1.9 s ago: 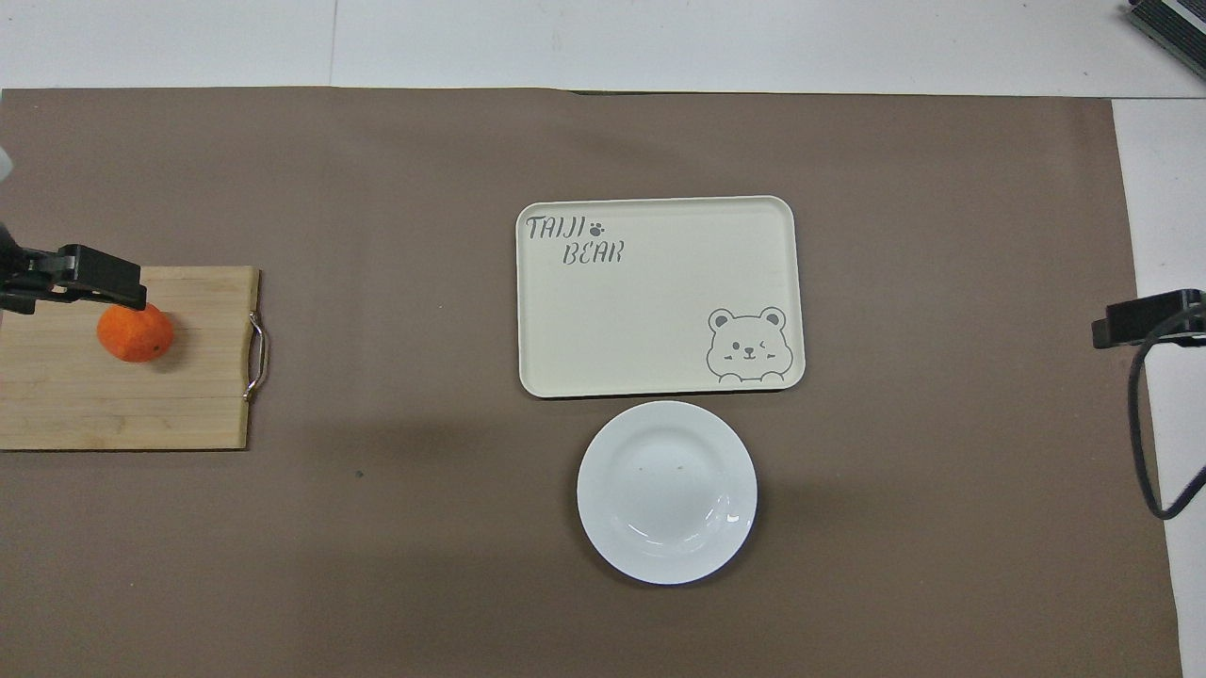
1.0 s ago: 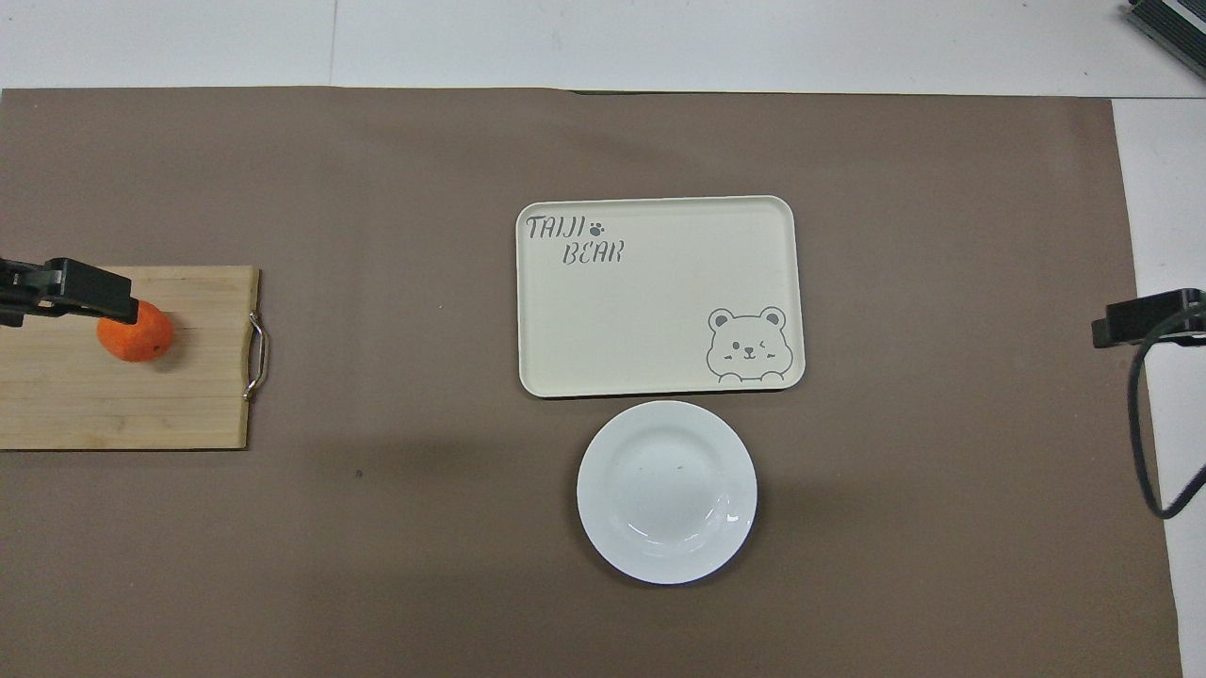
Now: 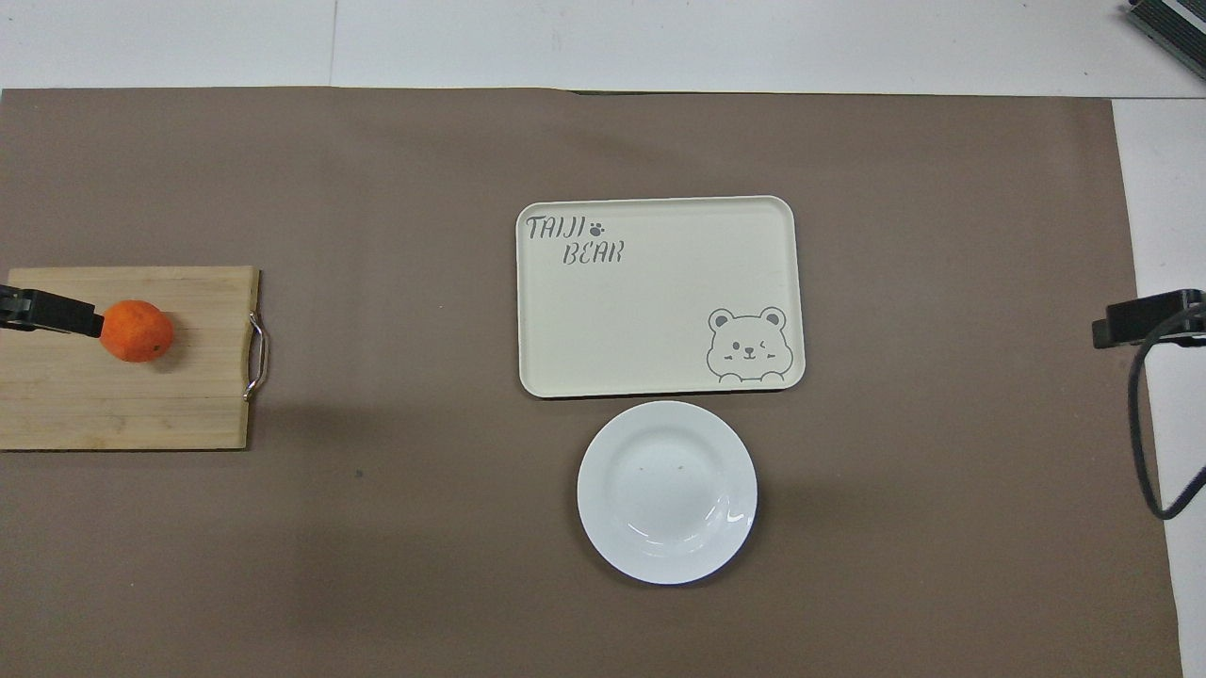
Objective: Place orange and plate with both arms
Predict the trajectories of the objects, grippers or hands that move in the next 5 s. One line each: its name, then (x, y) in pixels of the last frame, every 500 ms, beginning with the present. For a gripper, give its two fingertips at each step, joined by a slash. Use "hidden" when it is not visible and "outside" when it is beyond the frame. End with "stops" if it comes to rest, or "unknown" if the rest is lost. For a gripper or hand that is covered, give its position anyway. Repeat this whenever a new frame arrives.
orange: (134, 331) (134, 331) (134, 331) (134, 331) (134, 331) (132, 326) (116, 316) (93, 307) (126, 314) (245, 329) (371, 358)
robot's left gripper: (86, 323)/outside (94, 315)/(13, 304) (130, 322)/(56, 311) (150, 334)/(81, 321) (160, 334)/(98, 323) (160, 332)/(103, 320) (142, 319)/(84, 307) (124, 308)/(56, 301) (157, 312)/(80, 318) (285, 321)/(207, 326) (445, 365)/(371, 366)

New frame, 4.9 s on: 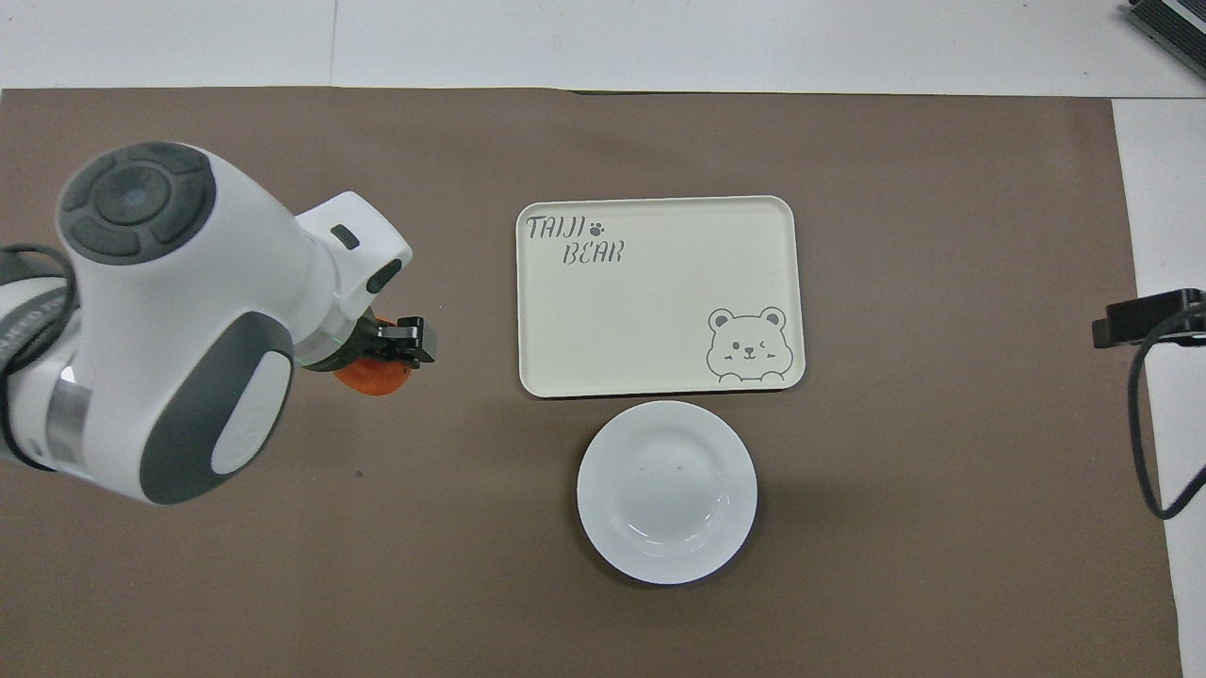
orange: (371, 358) hidden hidden hidden hidden (682, 522) stops
robot's left gripper: (406, 353)/(331, 352) (564, 415)/(498, 421) (668, 471)/(609, 488) (705, 500)/(649, 522) (710, 480)/(646, 509) (636, 361)/(567, 395) (510, 297)/(434, 320) (387, 253)/(304, 267) (248, 259)/(155, 268) (179, 310)/(73, 317) (180, 311)/(75, 318)
robot's right gripper: outside/(1103, 335) outside/(1103, 335) outside/(1103, 335) outside/(1103, 335) outside/(1103, 335) (1204, 352)/(1097, 349) (1180, 338)/(1073, 338) (1051, 361)/(975, 351) (906, 407)/(858, 406) (842, 450)/(808, 453) (807, 480)/(780, 488)

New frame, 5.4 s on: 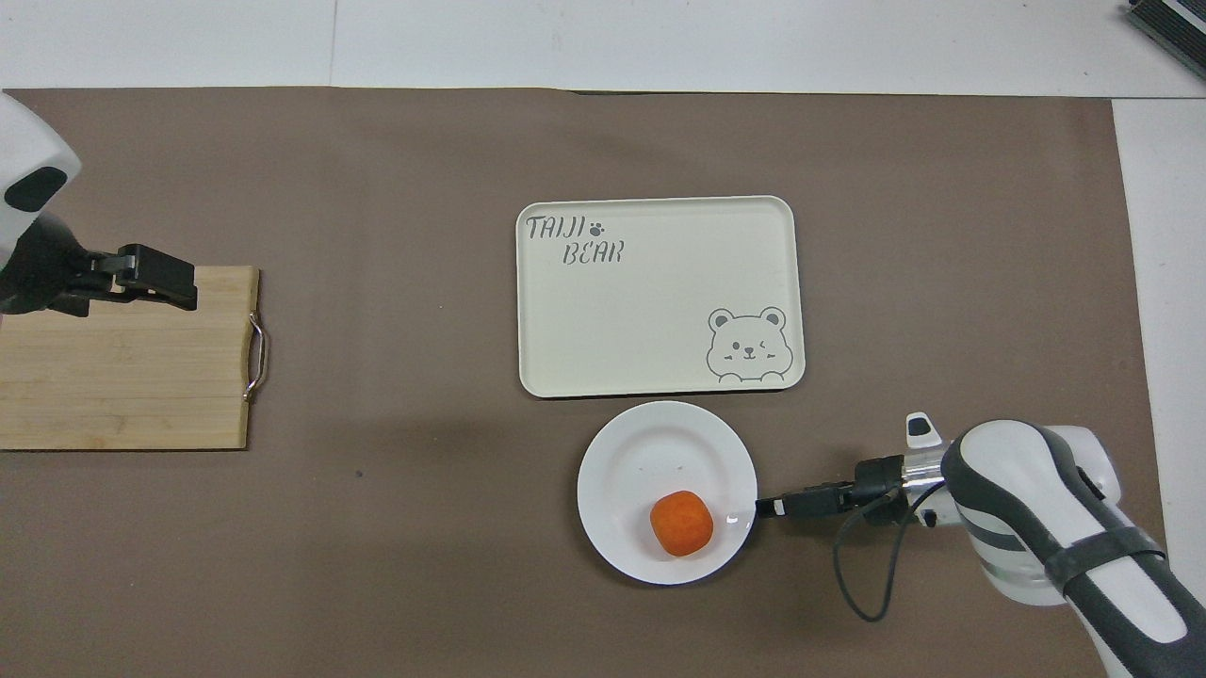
orange: (682, 522) (682, 522) (682, 522) (677, 523) (671, 524) (672, 510) (672, 478) (670, 436) (659, 331) (639, 302) (643, 330)
white plate: (667, 492) (667, 492) (667, 492) (664, 492) (660, 491) (662, 477) (663, 444) (661, 402) (652, 302) (635, 280) (639, 306)
robot's right gripper: (789, 498)/(764, 503) (773, 510)/(749, 513) (766, 511)/(742, 514) (750, 512)/(733, 513) (739, 513)/(738, 513) (743, 503)/(742, 503) (743, 469)/(742, 469) (744, 390)/(743, 389) (725, 295)/(724, 293) (708, 316)/(707, 315) (717, 344)/(715, 343)

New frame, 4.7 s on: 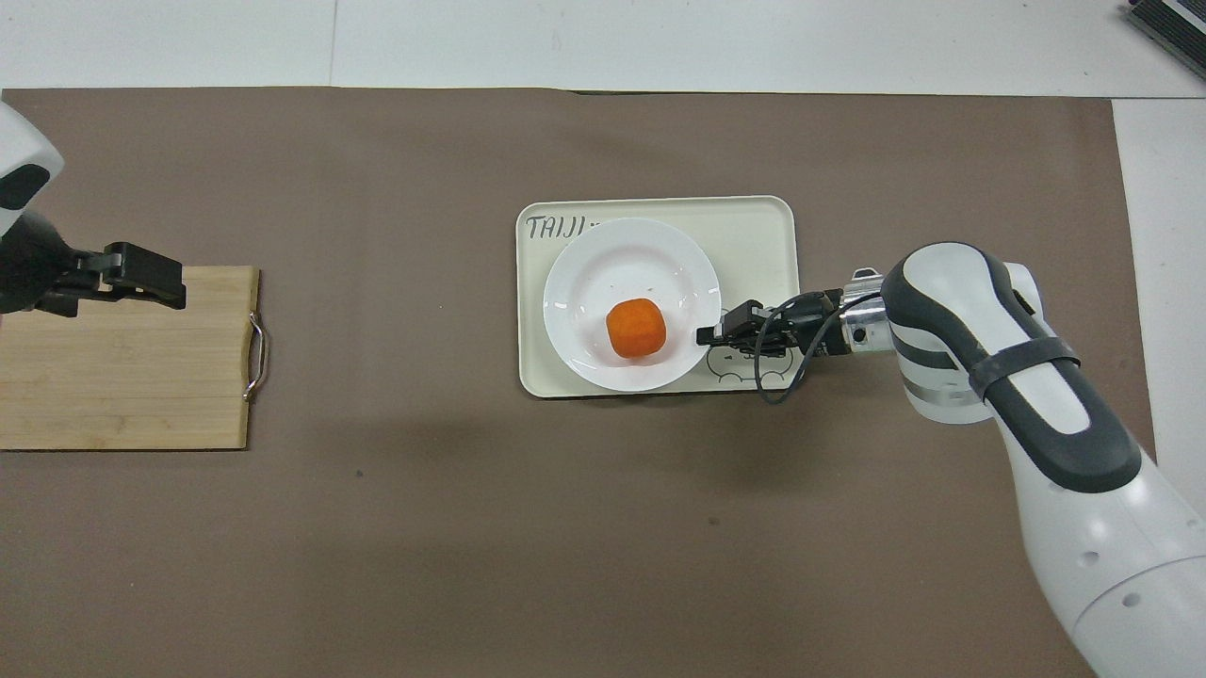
orange: (635, 328) (650, 332) (650, 335) (662, 339) (676, 341) stops
white plate: (631, 303) (646, 309) (648, 309) (658, 310) (669, 311) stops
robot's right gripper: (709, 337)/(708, 336) (723, 344)/(722, 343) (727, 344)/(725, 343) (743, 347)/(731, 336) (781, 338)/(747, 318) (870, 325)/(814, 311) (1003, 339)/(929, 335) (1119, 327)/(1031, 323) outside/(1128, 331) outside/(1130, 353) outside/(1124, 354)

